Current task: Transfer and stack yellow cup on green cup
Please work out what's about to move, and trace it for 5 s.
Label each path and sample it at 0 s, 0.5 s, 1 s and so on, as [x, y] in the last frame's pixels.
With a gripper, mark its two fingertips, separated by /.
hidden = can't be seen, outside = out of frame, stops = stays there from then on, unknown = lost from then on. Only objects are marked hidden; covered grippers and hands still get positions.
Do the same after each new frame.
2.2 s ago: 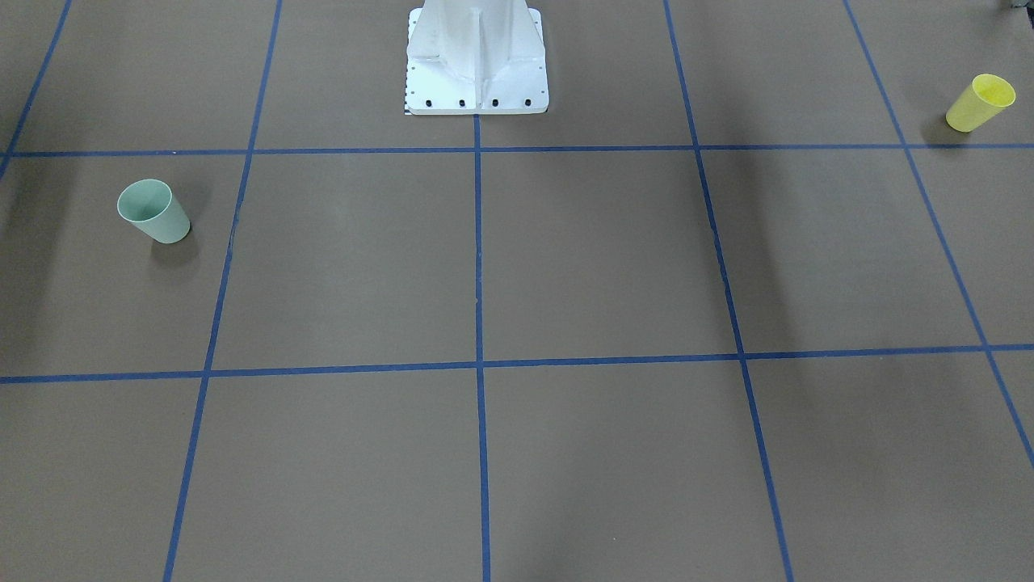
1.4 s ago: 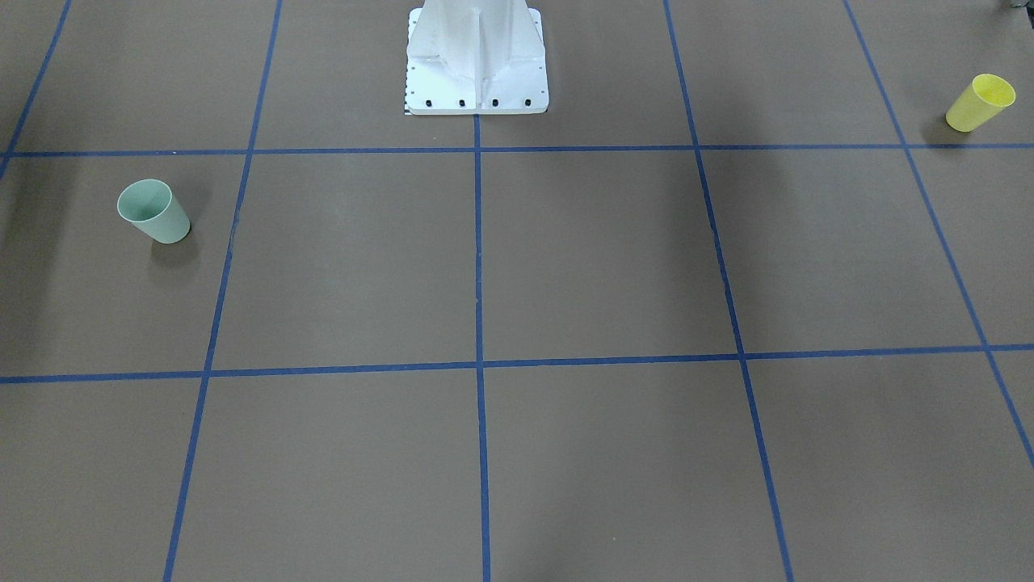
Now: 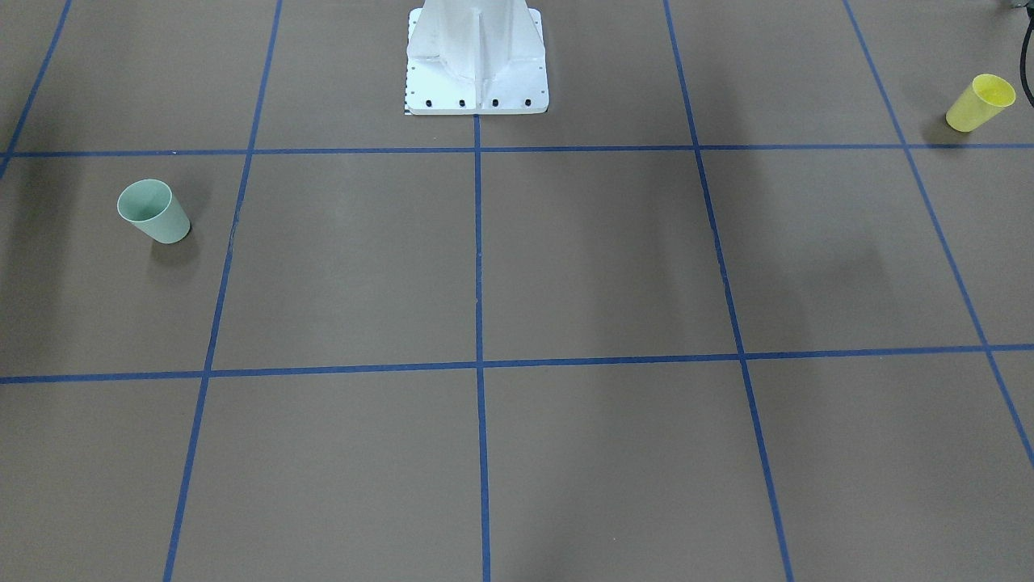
robot's left gripper: outside outside/[1017, 107] [982, 54]/[982, 108] [958, 78]/[973, 124] [959, 78]/[982, 119] [948, 83]/[973, 121] [959, 82]/[985, 119] [975, 81]/[1002, 117] [998, 74]/[1020, 103] outside outside

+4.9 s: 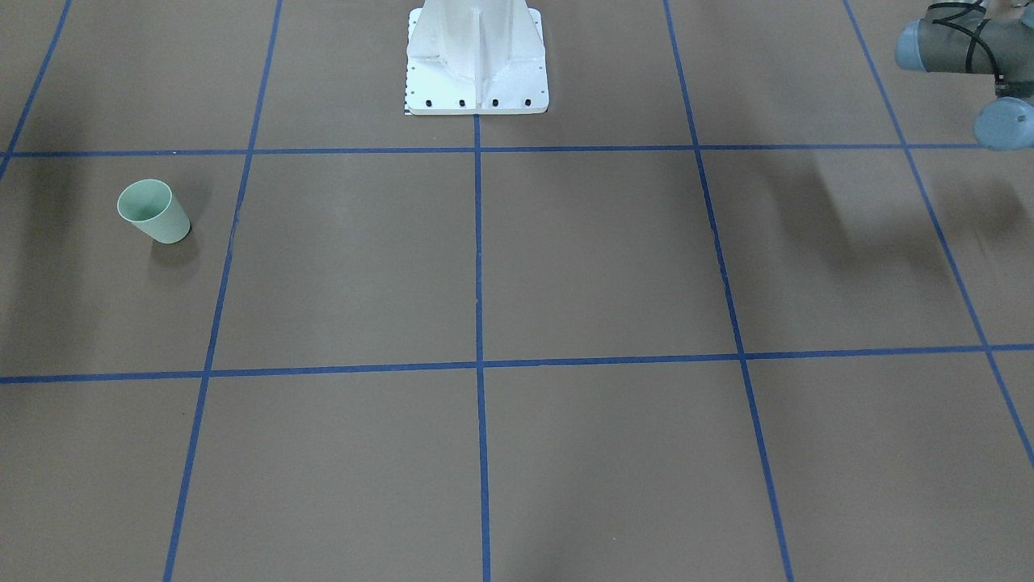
yellow cup: hidden hidden hidden hidden [957, 376] [800, 345] [668, 284] [536, 222] [450, 179] [435, 168] [429, 167]
robot's left gripper: outside outside outside outside [898, 394]/[840, 375] [617, 325]/[576, 295] [515, 271]/[480, 238] [471, 233]/[440, 197] [445, 202]/[418, 162] [427, 193]/[401, 152] [420, 194]/[394, 152]
robot's right gripper: outside outside outside outside [2, 262]/outside [166, 260]/[101, 276] [306, 234]/[243, 252] [385, 209]/[324, 229] [409, 210]/[352, 226] [419, 202]/[365, 215] [421, 192]/[371, 204]

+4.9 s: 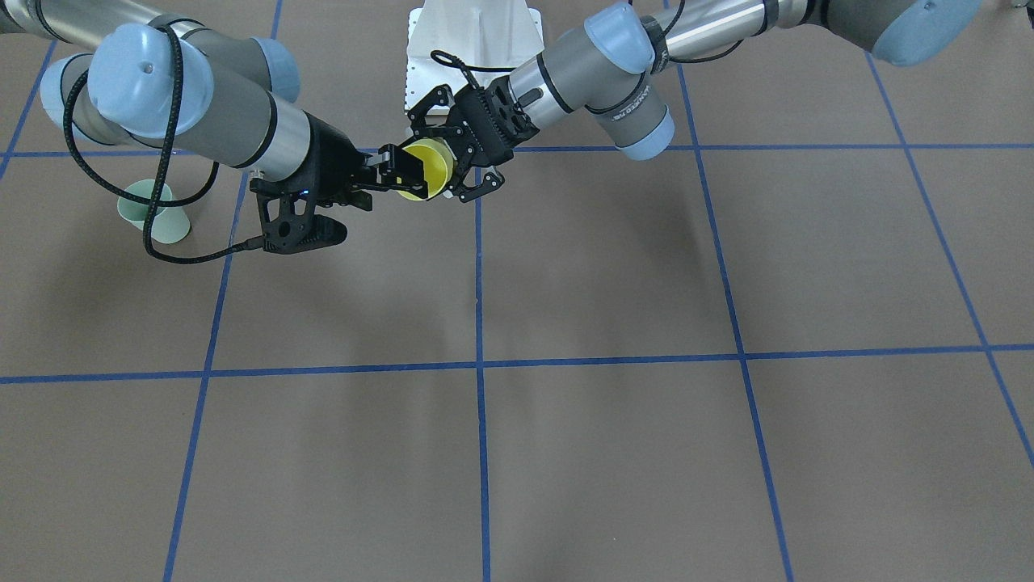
yellow cup: [430, 167] [428, 168] [426, 170] [425, 171] [424, 169] [416, 172] [354, 215] [291, 258] [226, 290] [141, 243] [124, 211]
robot's left gripper: [421, 193]/[394, 151] [421, 196]/[394, 153] [419, 197]/[392, 155] [418, 198]/[392, 155] [418, 197]/[391, 154] [421, 197]/[389, 145] [427, 203]/[390, 144] [442, 215]/[402, 159] [550, 255]/[497, 213] [720, 298]/[651, 280] [813, 310]/[740, 297]
robot's right gripper: [421, 193]/[370, 205] [422, 188]/[375, 199] [423, 180]/[382, 190] [414, 177]/[382, 185] [404, 179]/[397, 181] [401, 179]/[397, 180] [390, 187]/[387, 188] [328, 260]/[325, 261] [186, 301]/[183, 302] [85, 240]/[81, 240] [75, 204]/[72, 204]

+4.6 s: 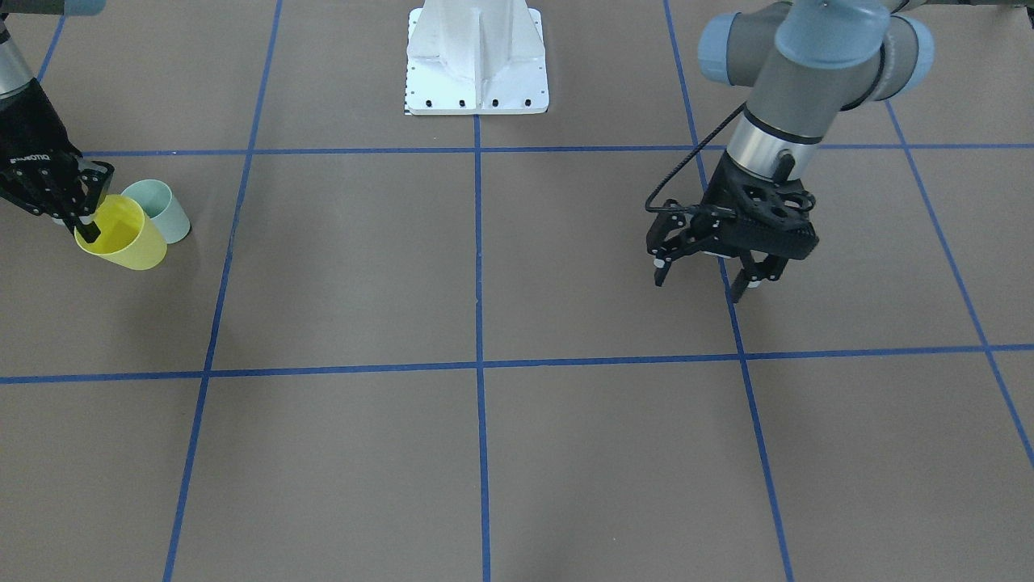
yellow cup: [123, 233] [124, 205] [126, 180] [123, 181] [126, 191] [133, 197] [142, 201] stops
robot's left gripper: [752, 303]/[682, 288] [816, 311]/[744, 298] [820, 313]/[747, 300] [821, 315]/[749, 303] [822, 318]/[751, 306] [824, 319]/[752, 307] [874, 331]/[798, 317] outside/[978, 340] outside outside outside
robot's right gripper: [75, 229]/[71, 230] [85, 198]/[81, 198] [93, 184]/[90, 184] [92, 186]/[88, 186] [97, 197]/[93, 197] [100, 201]/[92, 201] [117, 196]/[64, 196] [48, 219]/outside outside outside outside

